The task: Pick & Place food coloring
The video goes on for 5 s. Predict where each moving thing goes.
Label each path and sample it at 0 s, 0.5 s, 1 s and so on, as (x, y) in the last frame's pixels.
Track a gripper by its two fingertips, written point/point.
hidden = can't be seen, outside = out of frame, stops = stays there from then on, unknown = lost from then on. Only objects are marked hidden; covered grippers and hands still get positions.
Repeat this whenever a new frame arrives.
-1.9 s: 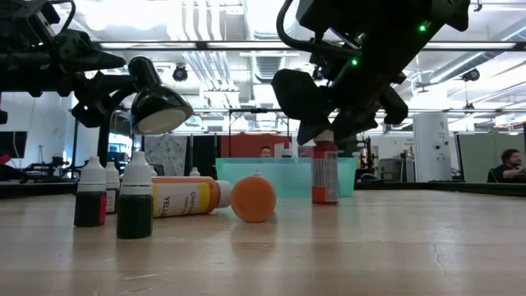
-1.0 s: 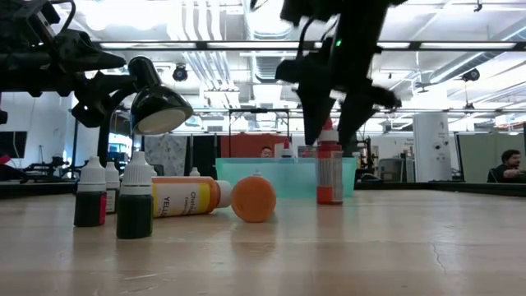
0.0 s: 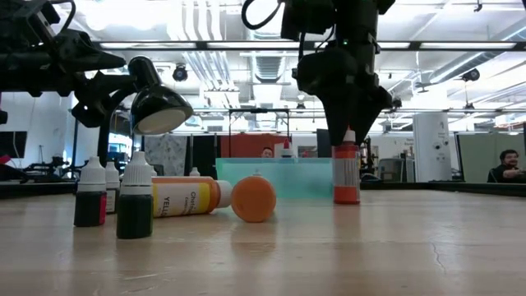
red squeeze bottle: (346, 166) (347, 166) (346, 163) (327, 144) (299, 113) (301, 134) (303, 154) (304, 167) stops
robot's right gripper: (337, 146)/(354, 150) (345, 147)/(356, 150) (345, 147)/(354, 149) (323, 121)/(329, 124) (298, 91)/(305, 93) (288, 109)/(295, 111) (290, 134)/(296, 135) (304, 147)/(309, 147) (300, 146)/(309, 147) (308, 124)/(316, 128) (317, 99)/(292, 105)

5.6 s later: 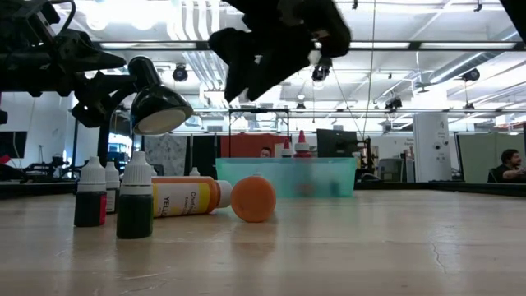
small white-capped dropper bottle: (257, 187) (257, 187) (257, 187) (257, 187) (257, 187) (257, 187) (257, 187) (258, 186) (259, 186) (261, 186) (262, 148)
robot's right gripper: (250, 101)/(229, 101) (246, 133)/(266, 141) (248, 159)/(270, 164) (253, 161)/(273, 165) (252, 172)/(273, 177) (249, 177)/(270, 182) (250, 178)/(269, 182) (253, 179)/(265, 181) (253, 179)/(264, 182) (256, 180)/(264, 182) (256, 110)/(262, 112)

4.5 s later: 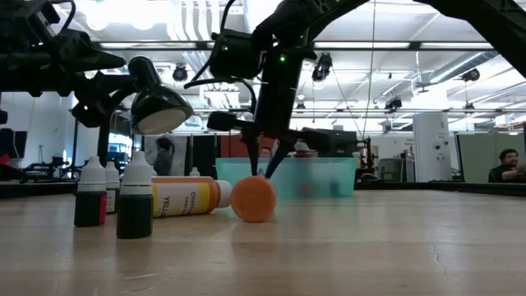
small white-capped dropper bottle: (261, 186) (262, 148) (263, 125) hidden hidden hidden hidden hidden hidden hidden hidden
robot's right gripper: (256, 180)/(264, 182) (256, 110)/(262, 112) (259, 142)/(265, 142) (269, 173)/(274, 173) (273, 177)/(278, 177) (273, 177)/(278, 177) (272, 177)/(278, 177) (271, 176)/(281, 175) (237, 121)/(244, 125) (195, 116)/(188, 115) (190, 153)/(185, 152)

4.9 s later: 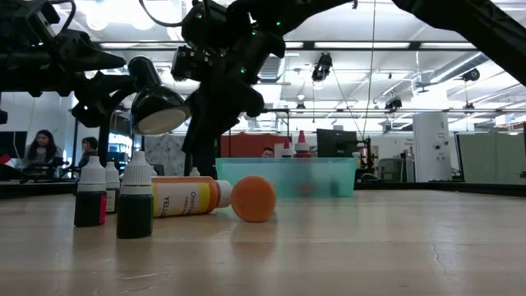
small white-capped dropper bottle: (195, 187) (195, 187) hidden hidden hidden (207, 125) (245, 153) hidden hidden hidden hidden
robot's right gripper: (190, 151)/(185, 150) (193, 166)/(188, 162) (193, 179)/(189, 176) (193, 181)/(190, 178) (194, 182)/(193, 180) (196, 135)/(198, 135) (244, 140)/(247, 141) (256, 164)/(258, 163) (258, 172)/(259, 171) (263, 179)/(263, 179) (252, 166)/(254, 165)

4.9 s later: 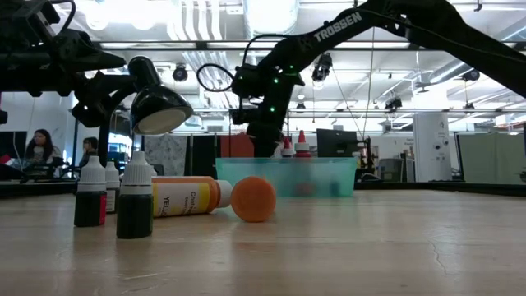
robot's left gripper: (133, 82)/(127, 71) (133, 82)/(127, 71) (133, 82)/(127, 71) (135, 46)/(130, 32) (135, 26)/(129, 10) (164, 76)/(164, 65) (148, 115)/(149, 103) (138, 134)/(135, 129) (153, 151)/(145, 151) (169, 163)/(163, 164) (164, 179)/(157, 181)
robot's right gripper: (256, 171)/(257, 170) (220, 133)/(212, 135) (198, 97)/(195, 103) (227, 21)/(228, 36) (292, 28)/(291, 42) (348, 30)/(348, 38) (379, 55)/(376, 57) (368, 73)/(368, 73) stops

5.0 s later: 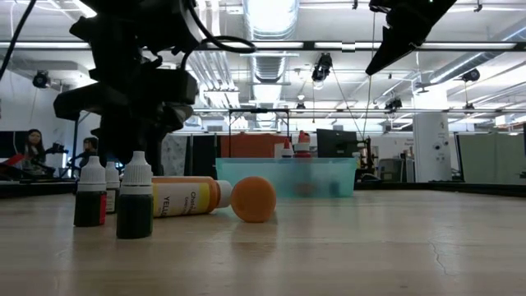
robot's left gripper: (164, 179)/(157, 181) (161, 180)/(154, 182) (165, 178)/(163, 178) (227, 113)/(227, 113) (249, 130)/(250, 130) (246, 166)/(247, 166) (246, 166)/(249, 168) (243, 129)/(245, 129) (163, 125)/(152, 121) (135, 154)/(122, 152) (142, 153)/(132, 152)

